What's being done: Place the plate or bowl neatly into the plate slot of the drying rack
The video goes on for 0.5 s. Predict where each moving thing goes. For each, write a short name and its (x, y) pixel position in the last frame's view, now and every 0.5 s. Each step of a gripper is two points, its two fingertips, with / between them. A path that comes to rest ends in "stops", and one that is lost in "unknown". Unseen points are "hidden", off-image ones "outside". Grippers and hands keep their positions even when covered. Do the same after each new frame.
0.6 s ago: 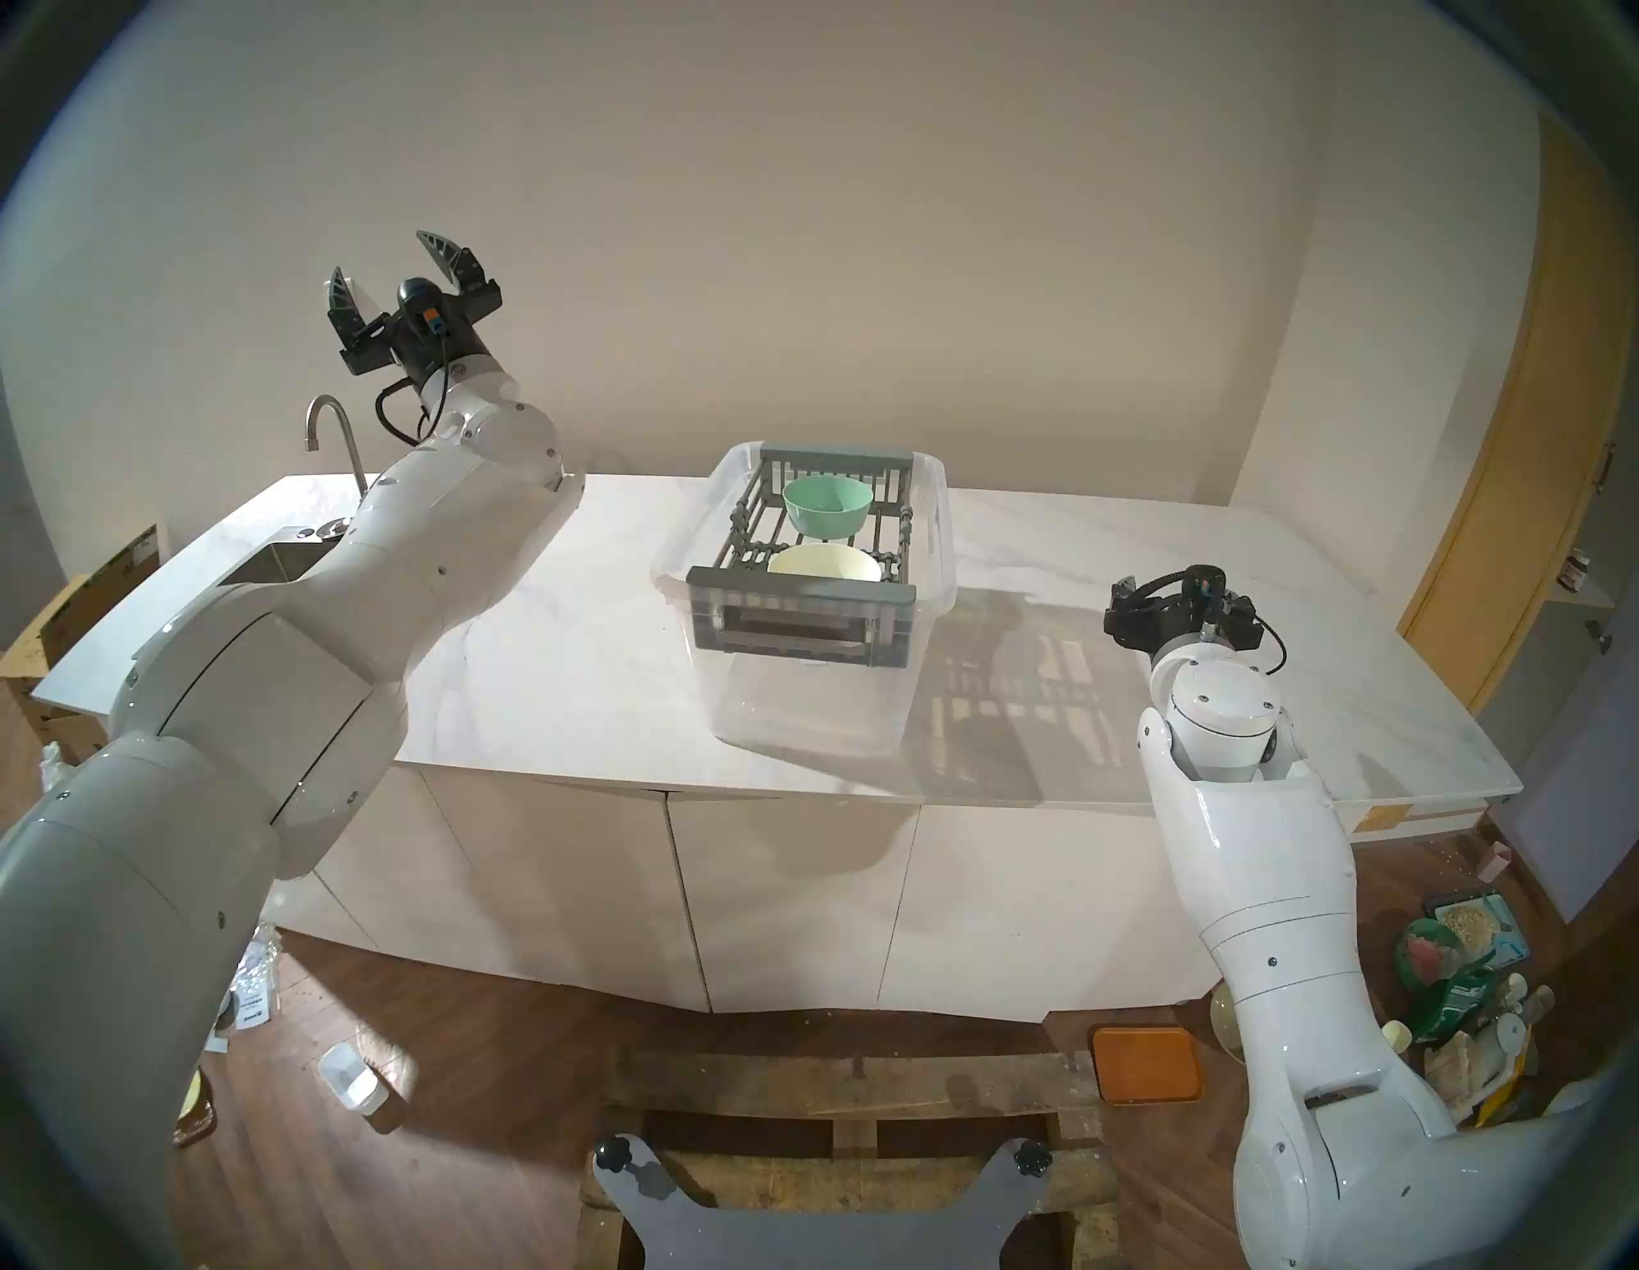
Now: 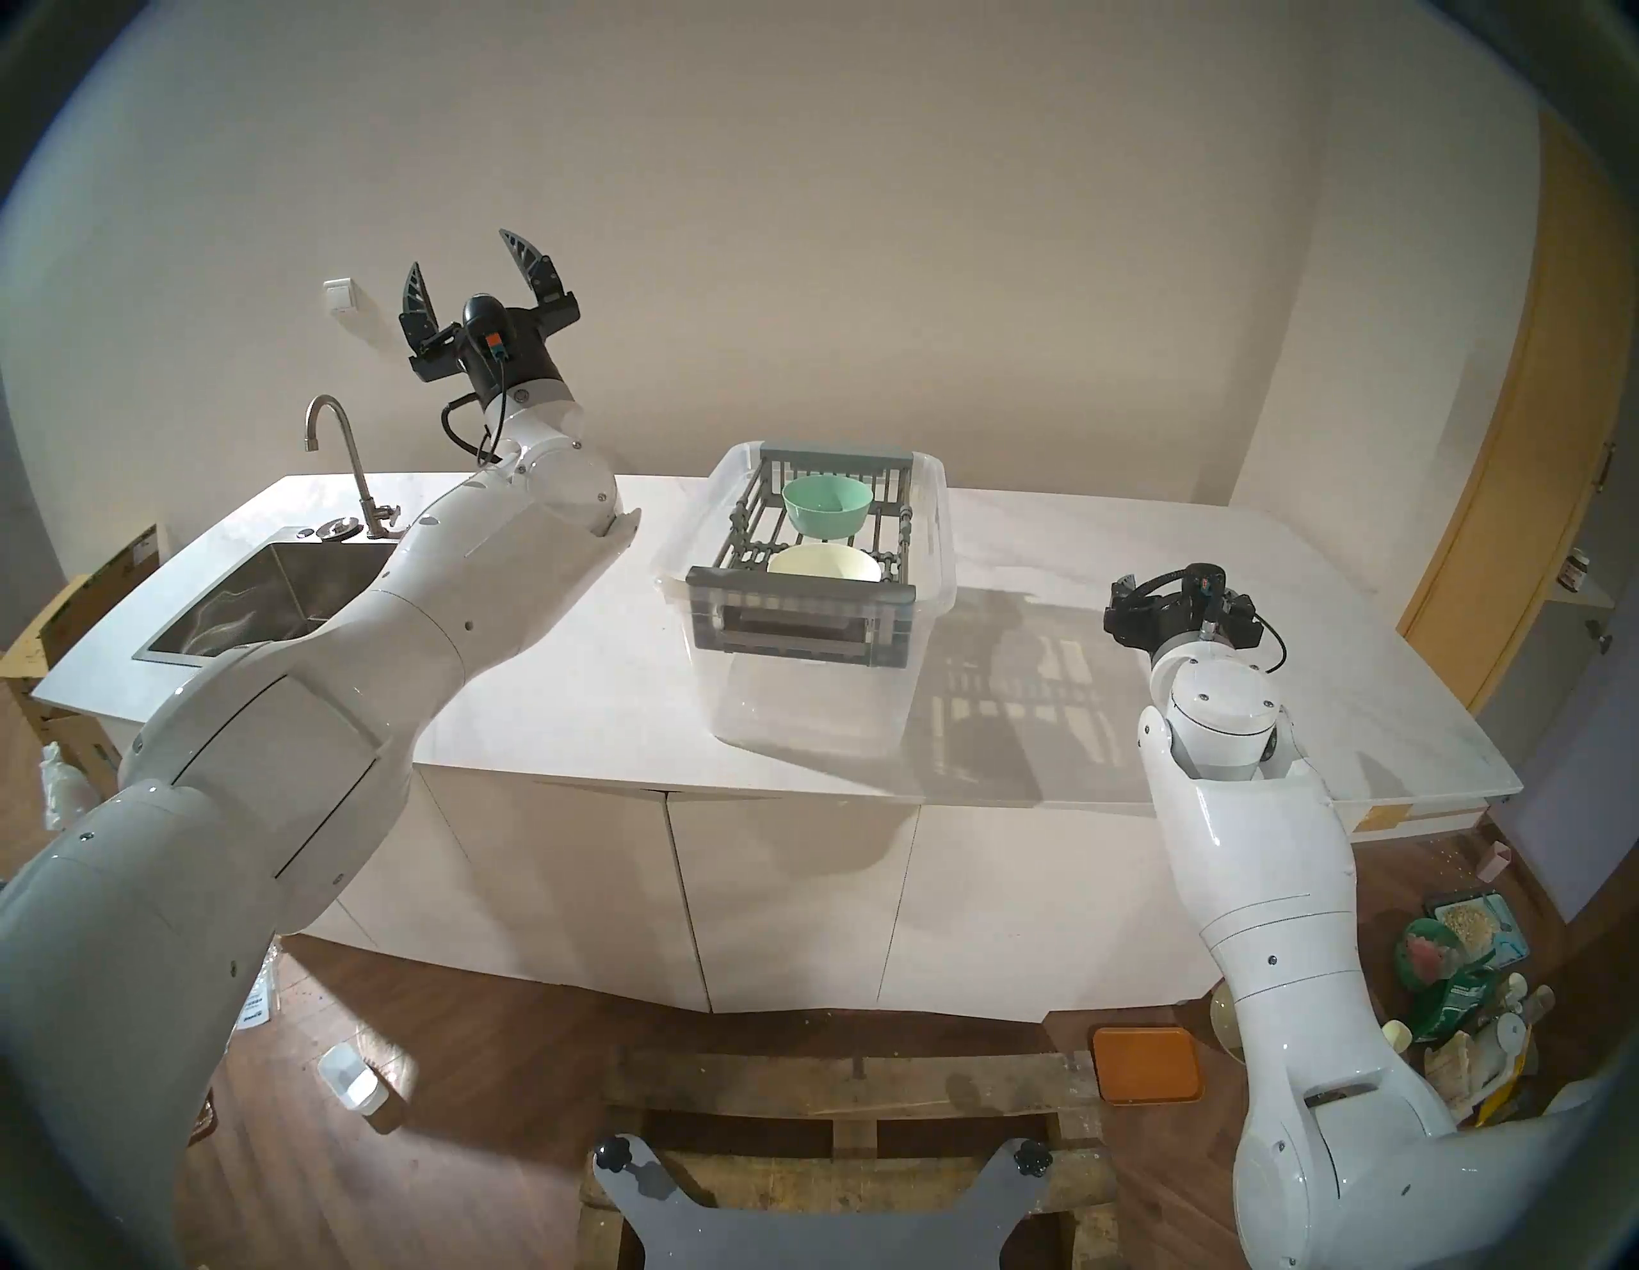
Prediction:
robot's left gripper: (407, 254)/(491, 221) (438, 229)/(529, 194)

